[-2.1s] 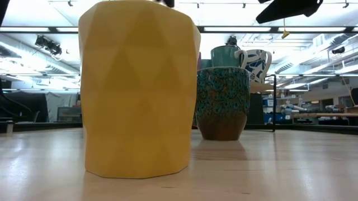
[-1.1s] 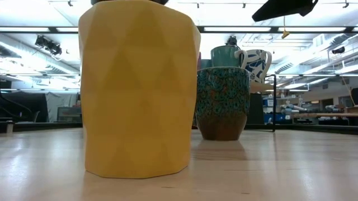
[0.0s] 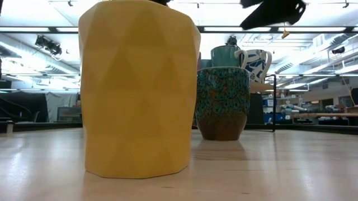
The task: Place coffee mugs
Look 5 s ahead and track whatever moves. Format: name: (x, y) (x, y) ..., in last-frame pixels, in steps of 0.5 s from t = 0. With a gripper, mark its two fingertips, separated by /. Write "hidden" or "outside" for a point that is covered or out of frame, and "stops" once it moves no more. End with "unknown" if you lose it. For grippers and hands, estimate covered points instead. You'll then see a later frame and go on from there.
teal and brown speckled mug: (222, 103) (222, 103) (222, 103) (222, 103) (222, 103) (221, 104) (217, 105) (214, 105) stops
robot's left gripper: (185, 66)/(179, 64) outside outside outside outside outside outside outside outside outside outside
robot's right gripper: (242, 7)/(242, 29) (210, 23)/(213, 39) (191, 56)/(192, 61) (184, 66)/(185, 70) (182, 73)/(182, 76) (188, 79)/(184, 82) (214, 75)/(194, 76) (201, 63)/(184, 66) (230, 77)/(208, 81) (255, 82)/(235, 87) (257, 77)/(253, 77)

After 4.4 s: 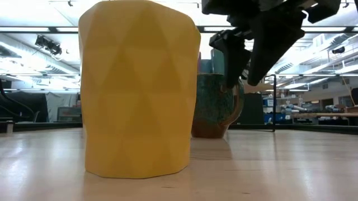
teal and brown speckled mug: (213, 105) (213, 105) (214, 105) (213, 105) (213, 105) (212, 105) (213, 103) (215, 96) (221, 64) (225, 45) (224, 42)
robot's left gripper: outside outside outside (97, 22)/(80, 14) (102, 19)/(85, 10) (103, 33)/(89, 25) (103, 33)/(89, 24) (102, 35)/(89, 26) stops
robot's right gripper: (253, 84)/(230, 87) (260, 77)/(252, 78) (251, 75)/(258, 75) (234, 88)/(247, 90) (217, 81)/(232, 84) (226, 93)/(234, 95) (228, 92)/(231, 92) (228, 83)/(231, 83) (240, 49)/(242, 50) (240, 20)/(243, 22) (238, 20)/(241, 21)

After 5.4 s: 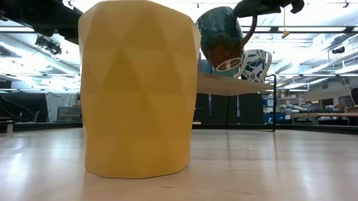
teal and brown speckled mug: (223, 39) (220, 39) (211, 39) (205, 41) (204, 46) (205, 49) (209, 50) (210, 51) stops
robot's left gripper: (102, 36)/(88, 28) (101, 37)/(88, 29) (100, 40)/(87, 33) (97, 40)/(82, 33) stops
robot's right gripper: (235, 15)/(238, 16) (229, 16)/(233, 17) (214, 11)/(218, 12) (207, 15)/(210, 16) (209, 20)/(212, 21) (213, 28)/(216, 29) (220, 35)/(223, 36) (221, 39)/(225, 40) (219, 39)/(227, 41) (219, 39)/(226, 41) (218, 39)/(224, 40)

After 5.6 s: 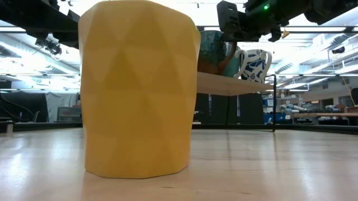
robot's right gripper: (221, 39)/(225, 40) (223, 40)/(228, 40) (223, 39)/(227, 40) (221, 39)/(229, 40) (223, 34)/(230, 34) (225, 35)/(233, 35) (223, 38)/(231, 37) (221, 40)/(229, 39) (220, 41)/(227, 40) (219, 41)/(226, 40) (224, 31)/(232, 30)

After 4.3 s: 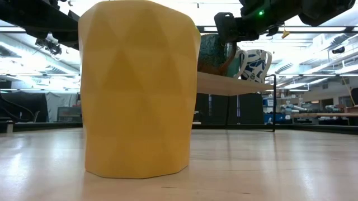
yellow faceted mug: (139, 89) (139, 89) (139, 89) (139, 89) (139, 89) (139, 89) (139, 89) (141, 89) (157, 91) (199, 96) (204, 94)
robot's left gripper: (95, 42)/(80, 33) (95, 41)/(80, 33) (90, 36)/(73, 22) (79, 28)/(60, 5) outside (58, 29)/outside (107, 93)/(101, 84) (111, 99)/(102, 89) (92, 94)/(76, 80) (104, 78)/(89, 64) (133, 81)/(128, 70)
robot's right gripper: (218, 41)/(226, 40) (222, 34)/(230, 33) (225, 24)/(233, 23) (232, 1)/(239, 4) outside/(230, 4) (214, 0)/(212, 15) outside outside (155, 45)/(159, 39) (181, 48)/(179, 40) outside

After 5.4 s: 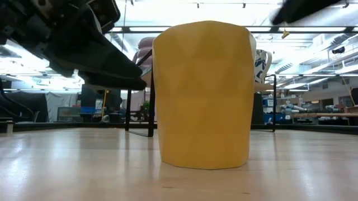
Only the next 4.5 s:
yellow faceted mug: (204, 94) (204, 94) (200, 95) (199, 95) (190, 95) (175, 95) (164, 96) (164, 98) (163, 99) (161, 100)
robot's left gripper: (143, 95)/(137, 85) (143, 84)/(133, 68) (167, 80)/(167, 74) (172, 104)/(171, 97) (154, 108)/(146, 99) (132, 106)/(114, 93) (113, 99)/(83, 81) (115, 86)/(88, 63) (124, 83)/(102, 62) (118, 74)/(91, 48)
robot's right gripper: (284, 22)/(272, 24) (267, 84)/(259, 82) (247, 120)/(241, 112) (267, 82)/(248, 91) (245, 116)/(230, 116) (232, 131)/(230, 125) (231, 88)/(222, 97) (196, 105)/(198, 103) (206, 98)/(211, 95) (209, 70)/(211, 77)

